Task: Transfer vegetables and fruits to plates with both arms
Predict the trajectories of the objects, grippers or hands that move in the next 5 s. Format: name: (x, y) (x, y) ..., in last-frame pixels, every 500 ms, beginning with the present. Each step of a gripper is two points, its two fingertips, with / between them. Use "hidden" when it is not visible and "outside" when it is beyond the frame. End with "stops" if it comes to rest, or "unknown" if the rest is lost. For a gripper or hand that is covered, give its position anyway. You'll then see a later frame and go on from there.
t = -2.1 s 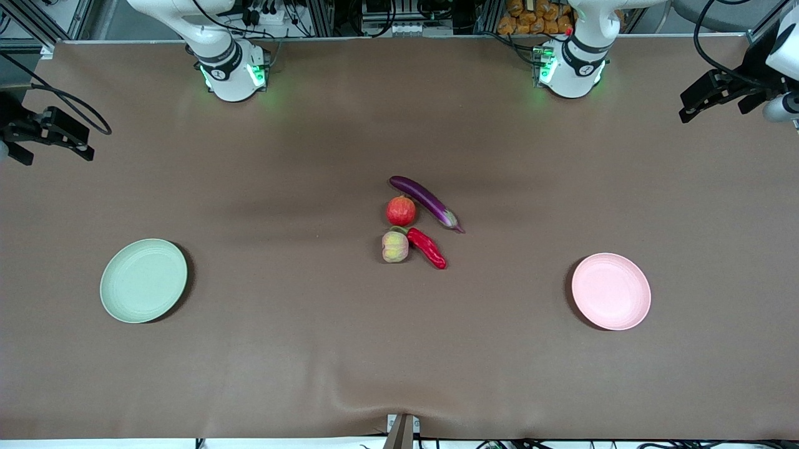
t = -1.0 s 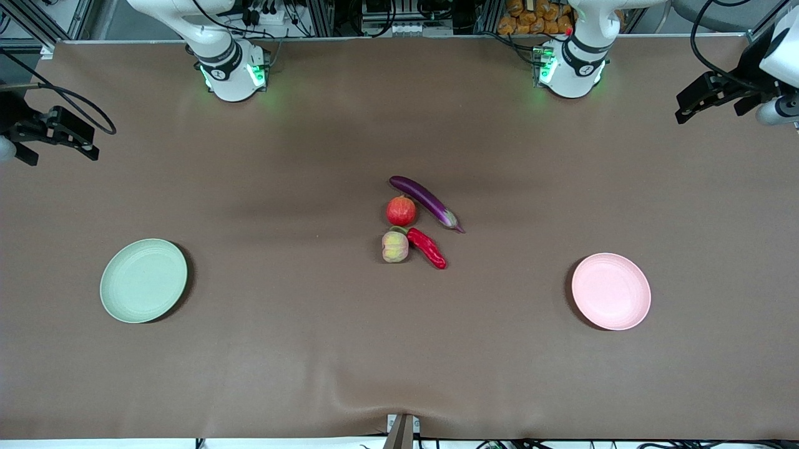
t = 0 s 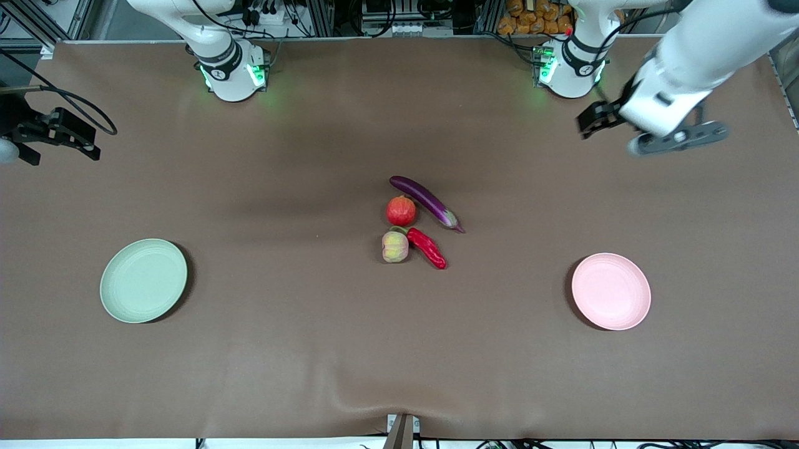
purple eggplant: (427, 202) (427, 202) (427, 202) (427, 202) (427, 202) (428, 202) (428, 202) (429, 202) (487, 206) (561, 212) (635, 217)
robot's left gripper: (585, 136)/(633, 127) (516, 170)/(556, 156) (479, 186)/(514, 168) (448, 204)/(475, 182) (436, 216)/(458, 193) (431, 218)/(450, 194) (429, 216)/(443, 196) (434, 213)/(441, 204) (467, 215)/(475, 206) (557, 221)/(567, 213) (640, 233)/(653, 228)
robot's right gripper: (42, 161)/(97, 156) (42, 160)/(97, 156) (42, 160)/(97, 155) (42, 160)/(97, 155) (42, 160)/(97, 155) (42, 160)/(97, 155) (42, 160)/(97, 155) (42, 160)/(97, 155) (50, 169)/(104, 164) (106, 194)/(154, 191) (224, 211)/(264, 219)

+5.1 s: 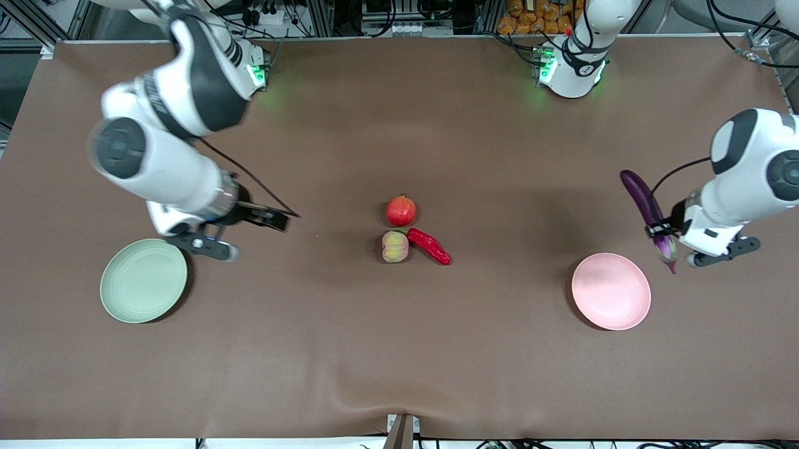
purple eggplant: (648, 218) (673, 234) (686, 246) (664, 259) (649, 267) (638, 274) (626, 280) stops
pale yellow-pink peach: (395, 247) (395, 247) (395, 247) (395, 247) (370, 248) (337, 249) (305, 249) (180, 246) (156, 251) (140, 257) (143, 256)
robot's left gripper: (648, 235)/(661, 231) (671, 250)/(686, 249) (682, 262)/(697, 263) (657, 273)/(672, 275) (643, 286)/(657, 288) (624, 291)/(637, 291) (623, 296)/(636, 295) (616, 302)/(650, 301) (602, 296)/(639, 293) (542, 288)/(575, 277) (469, 270)/(497, 250)
robot's right gripper: (242, 216)/(281, 226) (300, 225)/(334, 239) (332, 235)/(363, 250) (365, 241)/(394, 256) (379, 241)/(407, 255) (381, 244)/(403, 253) (304, 246)/(330, 255) (161, 242)/(190, 244) (131, 265)/(157, 260) (118, 262)/(142, 255) (122, 261)/(145, 253)

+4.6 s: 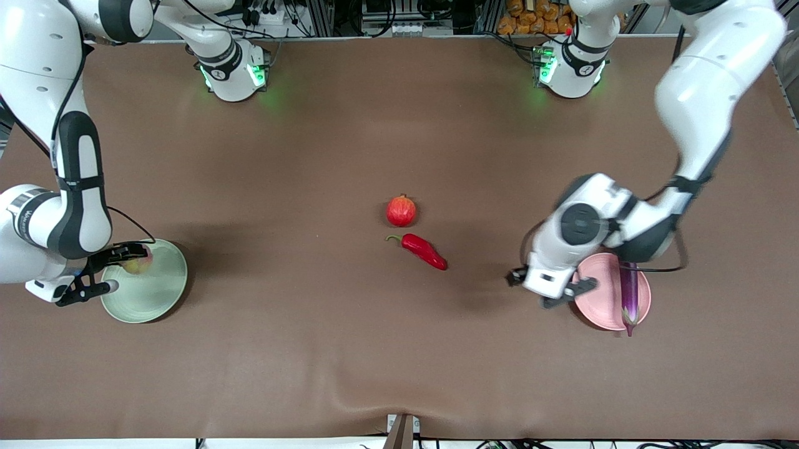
red chili pepper: (423, 251) (423, 251) (423, 251) (424, 251) (459, 260) (516, 273) (573, 281) (607, 283) (612, 287) stops
red pomegranate: (401, 211) (401, 211) (401, 211) (401, 211) (401, 211) (401, 211) (401, 211) (401, 211) (401, 211) (371, 220) (306, 241)
robot's left gripper: (515, 282)/(548, 268) (453, 266)/(479, 245) (415, 252)/(436, 227) (411, 252)/(424, 235) (439, 277)/(447, 267) (507, 281)/(520, 275) (568, 279)/(582, 276) (600, 276)/(614, 274) (606, 281)/(620, 279) (605, 285)/(640, 279) (626, 282)/(664, 275)
robot's right gripper: (119, 261)/(143, 253) (120, 262)/(146, 252) (111, 262)/(141, 247) (151, 238)/(183, 237) (196, 215)/(227, 227) (278, 193)/(312, 211) (371, 177)/(403, 194) (385, 197)/(415, 211) (387, 203)/(415, 215) (387, 206)/(409, 215) (310, 229)/(336, 235)

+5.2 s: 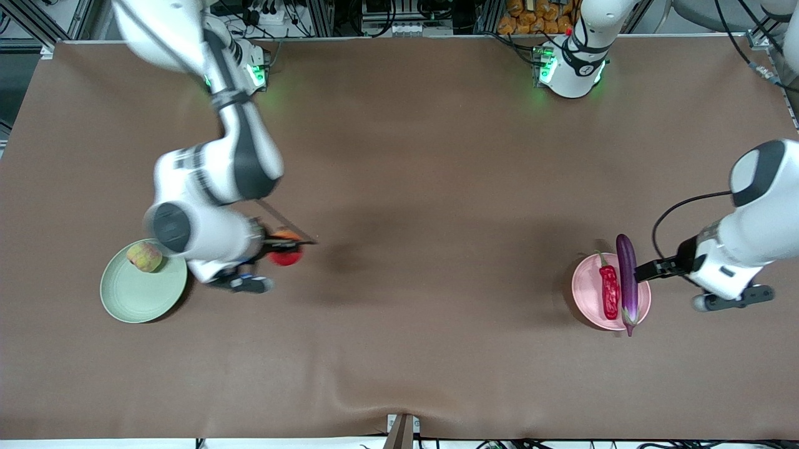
red pomegranate: (285, 248) (227, 265) (168, 282) (163, 284) stops
robot's left gripper: (639, 279)/(676, 272) (659, 266)/(702, 259) (669, 258)/(714, 251) (673, 254)/(719, 247) (675, 249)/(721, 242) (674, 247)/(720, 240) (662, 230)/(709, 223) (669, 212)/(719, 202) (681, 188)/(735, 179) (676, 144)/(729, 139) (670, 124)/(723, 120)
robot's right gripper: (268, 244)/(295, 247) (159, 273)/(185, 267) (138, 288)/(162, 277) (142, 291)/(170, 276) (154, 283)/(181, 267) (187, 274)/(219, 266) (159, 237)/(200, 235) (105, 177)/(150, 177) (84, 140)/(133, 143) (48, 132)/(101, 138) (28, 136)/(81, 136)

